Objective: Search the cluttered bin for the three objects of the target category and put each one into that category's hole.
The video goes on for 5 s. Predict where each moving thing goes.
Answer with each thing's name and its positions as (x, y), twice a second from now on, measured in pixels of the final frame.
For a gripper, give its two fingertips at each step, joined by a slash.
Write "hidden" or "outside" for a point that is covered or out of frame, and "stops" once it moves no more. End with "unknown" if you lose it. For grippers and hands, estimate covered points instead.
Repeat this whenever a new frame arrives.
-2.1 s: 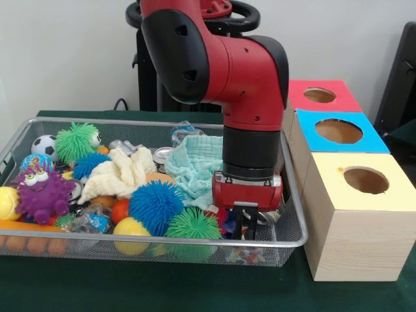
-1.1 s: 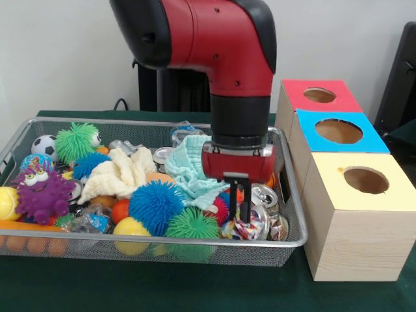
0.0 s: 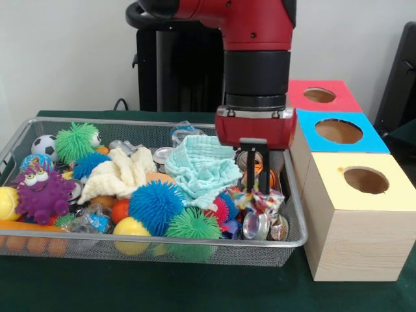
crumpled multicolored paper: (258, 199) (275, 172) (297, 148) (329, 134) (362, 129) (385, 136) (389, 144) (376, 145) (360, 137) (369, 138) (385, 143)
gripper: (253, 194)/(253, 194) (268, 170)/(268, 170) (291, 145)/(291, 145) (326, 129)/(326, 129) (361, 123)/(361, 123) (386, 132)/(386, 132) (390, 151)/(390, 151) (373, 155)/(373, 155) (356, 144)/(356, 144) (367, 142)/(367, 142) (387, 145)/(387, 145)

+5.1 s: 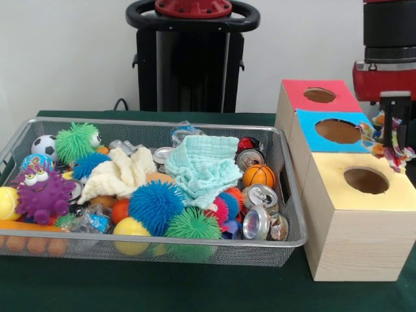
crumpled multicolored paper: (388, 144) (378, 152) (362, 158) (350, 164) (350, 167) (352, 166) (366, 171) (377, 173) stops
gripper: (390, 146)/(390, 146) (382, 155)/(382, 155) (358, 162)/(358, 162) (349, 167)/(349, 167) (352, 173)/(352, 173) (357, 174)/(357, 174) (375, 178)/(375, 178) (395, 188)/(395, 188) (382, 192)/(382, 192) (328, 191)/(328, 191) (313, 188)/(313, 188)

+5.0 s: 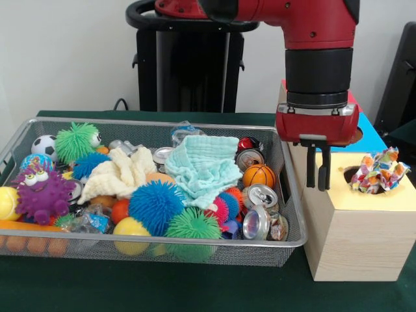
crumpled multicolored paper: (380, 172) (380, 172) (380, 172) (380, 172) (380, 172) (379, 173) (376, 175) (369, 175) (366, 181) (364, 191) (363, 191)
gripper: (313, 188)/(313, 188) (315, 182)/(315, 182) (323, 153)/(323, 153) (341, 140)/(341, 140) (364, 141)/(364, 141) (381, 152)/(381, 152) (372, 164)/(372, 164) (359, 167)/(359, 167) (354, 177)/(354, 177) (355, 209)/(355, 209) (360, 214)/(360, 214)

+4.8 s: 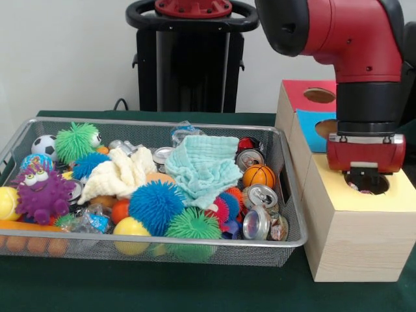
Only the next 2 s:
crumpled multicolored paper: (364, 195) (362, 186) (361, 183) stops
gripper: (360, 215)/(360, 215) (352, 190)/(352, 190) (309, 101)/(309, 101) (287, 38)/(287, 38) (303, 27)/(303, 27)

